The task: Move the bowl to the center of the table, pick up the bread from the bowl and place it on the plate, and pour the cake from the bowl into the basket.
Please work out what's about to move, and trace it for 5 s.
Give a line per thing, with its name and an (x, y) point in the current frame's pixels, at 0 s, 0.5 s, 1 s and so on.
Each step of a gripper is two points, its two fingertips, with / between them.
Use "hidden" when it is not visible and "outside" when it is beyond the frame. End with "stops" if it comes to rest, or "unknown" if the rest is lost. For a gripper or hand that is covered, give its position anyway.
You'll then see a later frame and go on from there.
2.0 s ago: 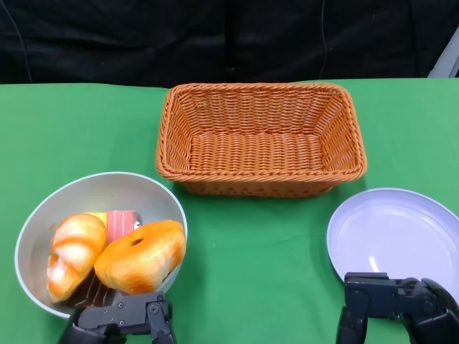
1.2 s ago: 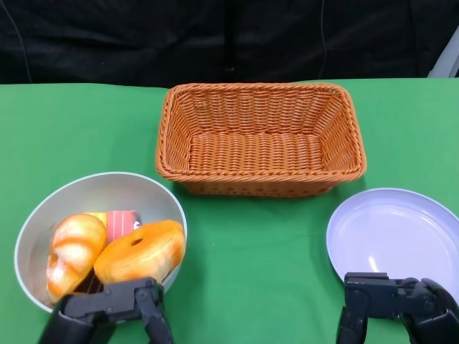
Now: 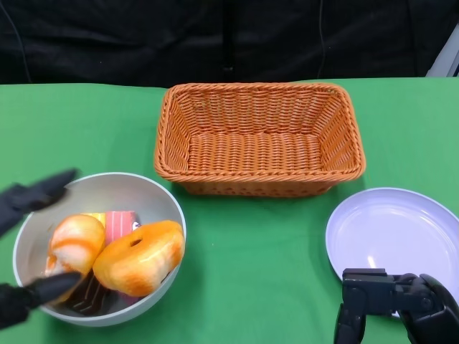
pale grey-green bowl: (101, 249) (101, 249) (101, 249) (108, 249) (143, 248) (189, 247) (215, 251) (234, 251) (253, 252) (255, 250) (257, 249)
plain golden ring bread: (141, 257) (141, 257) (141, 257) (148, 257) (184, 259) (239, 253) (265, 253) (284, 255) (303, 257) (304, 246) (304, 235)
white-dusted twisted ring bread: (75, 257) (75, 257) (75, 257) (82, 256) (115, 255) (161, 257) (189, 264) (208, 264) (228, 265) (234, 266) (241, 267)
yellow striped cake slice: (90, 235) (90, 235) (90, 235) (96, 235) (128, 234) (164, 234) (190, 240) (208, 240) (225, 241) (227, 239) (229, 237)
salmon striped cake slice: (122, 233) (122, 233) (122, 233) (128, 233) (158, 232) (194, 231) (219, 235) (236, 235) (254, 236) (256, 235) (258, 234)
chocolate cake slice: (93, 288) (93, 288) (93, 288) (99, 288) (127, 285) (172, 285) (204, 290) (224, 290) (245, 291) (243, 289) (242, 286)
bright pink striped cake slice: (136, 278) (136, 278) (136, 278) (142, 278) (171, 277) (214, 274) (243, 276) (263, 276) (283, 276) stops
left gripper: (80, 276)/(77, 172) (68, 268)/(57, 188) (56, 261)/(36, 205) (49, 251)/(27, 220) (67, 231)/(65, 228) (103, 234)/(109, 231) (132, 242)/(136, 242) (155, 245)/(156, 243) (177, 248)/(176, 244) (177, 258)/(175, 241) (177, 269)/(175, 238)
right gripper: (367, 343)/(342, 343) (367, 343)/(342, 343) (368, 343)/(343, 343) (368, 343)/(343, 343) (369, 343)/(344, 343) (369, 343)/(344, 343) (331, 312)/(306, 272) (317, 305)/(291, 244) (303, 297)/(275, 216) (308, 284)/(284, 225) (312, 271)/(294, 234)

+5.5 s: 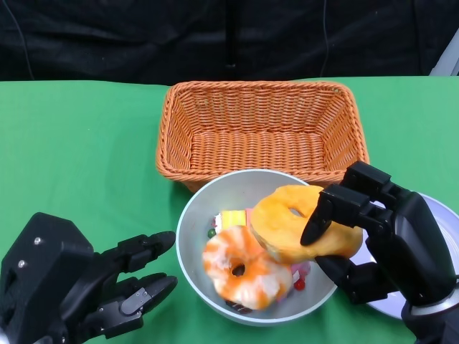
plain golden ring bread: (305, 224) (354, 224) (403, 224) (393, 251) (387, 267) stops
white-dusted twisted ring bread: (247, 267) (246, 268) (245, 268) (245, 268) (245, 268) (245, 268) (245, 268) (245, 266) (246, 259) (247, 253) (255, 232)
right gripper: (316, 258)/(303, 243) (361, 253)/(347, 236) (405, 249)/(391, 229) (390, 269)/(377, 209) (370, 273)/(359, 184) (332, 264)/(322, 163) (288, 272)/(272, 168) (268, 276)/(250, 193) (263, 268)/(250, 218) (258, 260)/(249, 242) (268, 240)/(261, 241)

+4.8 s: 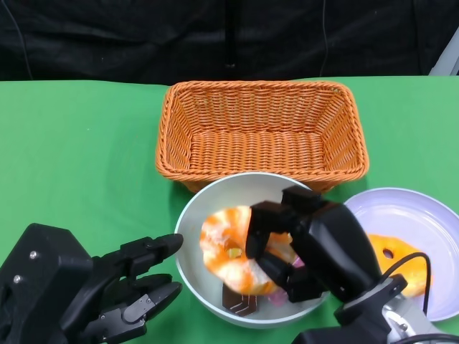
white-dusted twisted ring bread: (247, 249) (268, 206) (334, 170) (372, 207) (410, 244) (406, 246) (402, 249) stops
left gripper: (181, 285)/(183, 237) (179, 284)/(181, 237) (177, 278)/(179, 230) (176, 277)/(178, 229) (176, 275)/(177, 227) (173, 275)/(173, 224) (170, 278)/(170, 219) (168, 290)/(177, 208) (167, 291)/(201, 218) (165, 292)/(225, 227) (165, 297)/(227, 247)
right gripper: (255, 255)/(249, 257) (287, 217)/(280, 216) (356, 181)/(348, 178) (386, 212)/(377, 206) (415, 243)/(407, 234) (409, 247)/(402, 197) (402, 248)/(397, 166) (391, 246)/(392, 158) (379, 256)/(381, 173) (367, 266)/(370, 188) (362, 269)/(365, 193)

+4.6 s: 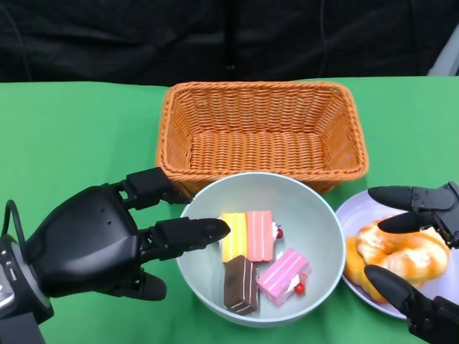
pale grey-green bowl: (259, 250) (259, 250) (259, 250) (256, 250) (254, 249) (247, 244) (263, 192) (275, 155) (285, 139) (278, 129) (258, 119)
yellow striped cake slice: (229, 236) (229, 236) (229, 236) (227, 237) (224, 238) (218, 237) (233, 201) (241, 171) hidden hidden hidden
salmon striped cake slice: (260, 235) (260, 235) (260, 235) (257, 235) (254, 236) (249, 232) (264, 187) (268, 158) hidden hidden hidden
chocolate cake slice: (240, 285) (240, 285) (240, 285) (238, 286) (236, 287) (235, 284) (258, 236) hidden hidden hidden hidden
bright pink striped cake slice: (283, 277) (283, 277) (283, 277) (281, 277) (279, 277) (280, 270) (305, 207) hidden hidden hidden hidden
left gripper: (165, 292)/(230, 229) (165, 298)/(227, 252) (165, 304)/(223, 275) (170, 297)/(216, 280) (175, 290)/(209, 284) (179, 290)/(199, 288) (198, 262)/(208, 240) (219, 222)/(228, 187) (237, 185)/(243, 147) (235, 157)/(235, 124) (218, 134)/(214, 109)
right gripper: (365, 268)/(368, 191) (361, 270)/(365, 193) (358, 272)/(361, 194) (371, 261)/(377, 189) (384, 250)/(393, 183) (386, 255)/(391, 192) (364, 276)/(360, 224) (369, 301)/(346, 289) (372, 315)/(341, 319) (369, 318)/(338, 324) (366, 318)/(337, 325)

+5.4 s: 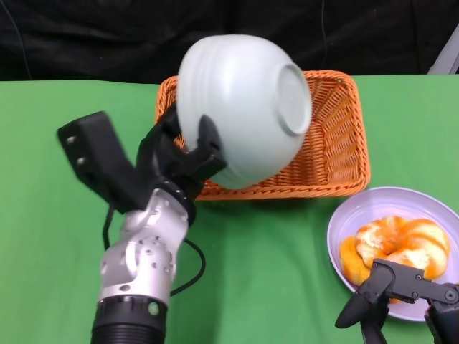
pale grey-green bowl: (242, 111) (237, 102) (233, 92) (244, 75) (240, 93) (251, 195) (228, 227) (206, 253) (191, 252) stops
left gripper: (205, 115)/(197, 97) (192, 114)/(191, 93) (179, 112)/(184, 90) (186, 99)/(186, 77) (200, 129)/(194, 90) (204, 247)/(221, 204) (172, 287)/(195, 265) (147, 324)/(181, 314) (151, 343)/(216, 308) (167, 335)/(239, 271) (177, 290)/(224, 252)
right gripper: (364, 319)/(336, 325) (364, 318)/(335, 325) (363, 318)/(335, 325) (363, 317)/(335, 325) (363, 317)/(335, 325) (363, 317)/(335, 324) (364, 314)/(337, 320) (364, 308)/(336, 313) (356, 296)/(328, 293) (339, 287)/(313, 271) (323, 286)/(300, 268)

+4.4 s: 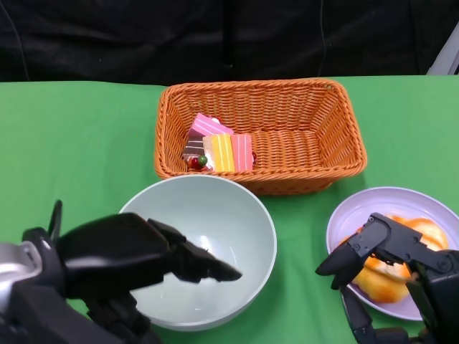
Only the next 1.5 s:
left gripper: (165, 343)/(242, 275) (175, 299)/(227, 255) (186, 254)/(212, 236) (178, 285)/(204, 286)
right gripper: (342, 287)/(316, 272) (326, 286)/(302, 268) (311, 286)/(289, 265) (307, 297)/(286, 279)

